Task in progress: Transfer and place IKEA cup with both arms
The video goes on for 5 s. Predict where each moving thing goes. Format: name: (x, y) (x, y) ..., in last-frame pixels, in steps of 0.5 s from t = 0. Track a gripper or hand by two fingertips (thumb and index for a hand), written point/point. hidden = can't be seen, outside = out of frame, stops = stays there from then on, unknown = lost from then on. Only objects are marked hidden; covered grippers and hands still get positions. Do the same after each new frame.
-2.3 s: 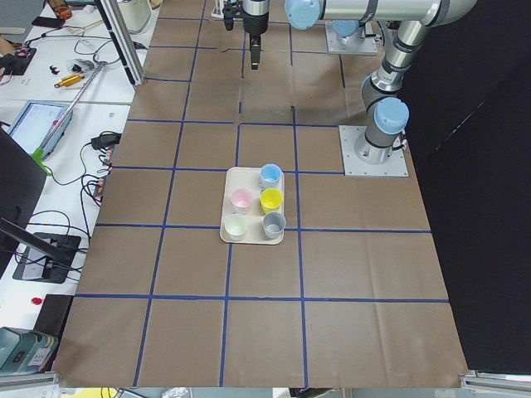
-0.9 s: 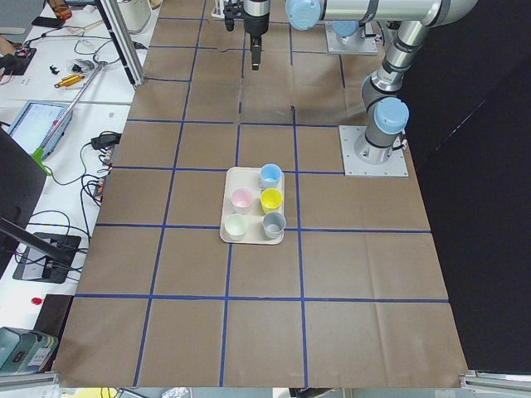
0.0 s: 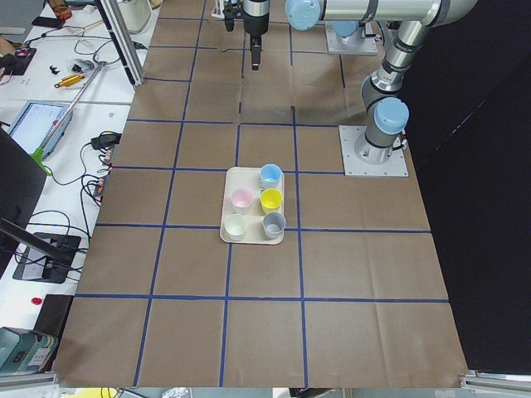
robot's left gripper: (255, 71)/(254, 54) (255, 71)/(254, 54) (255, 71)/(254, 54) (254, 71)/(254, 54) (254, 71)/(254, 54) (253, 72)/(254, 55) (253, 73)/(254, 52) (258, 63)/(257, 37) (257, 45)/(254, 17) (257, 19)/outside (265, 0)/outside

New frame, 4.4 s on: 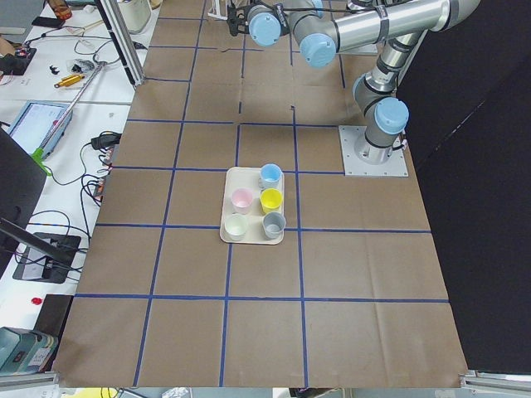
robot's left gripper: (255, 25)/outside (264, 3)/outside outside outside outside outside outside outside outside outside outside

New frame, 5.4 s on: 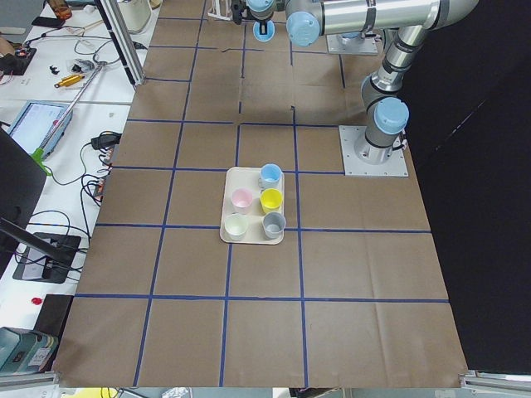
light blue cup: (264, 31) (250, 84) (245, 121) (242, 156) (241, 174) (244, 174) (246, 173) stops
human hand: (7, 55)/(16, 51) (4, 56)/(12, 53) (10, 46)/(19, 44) (17, 36)/(26, 35) (20, 32)/(29, 31) (19, 33)/(28, 33) (19, 35)/(27, 35) (16, 39)/(24, 39) (11, 47)/(18, 48) (8, 51)/(15, 52) (7, 53)/(15, 53)
robot's left gripper: (263, 21)/(263, 20) (250, 75)/(250, 74) (234, 126)/(234, 125) (236, 161)/(236, 160) (240, 166)/(240, 165) (242, 170)/(241, 163) (240, 162)/(239, 144) (230, 115)/(230, 98) (236, 74)/(238, 59) (243, 70)/(245, 55) (250, 68)/(251, 52)

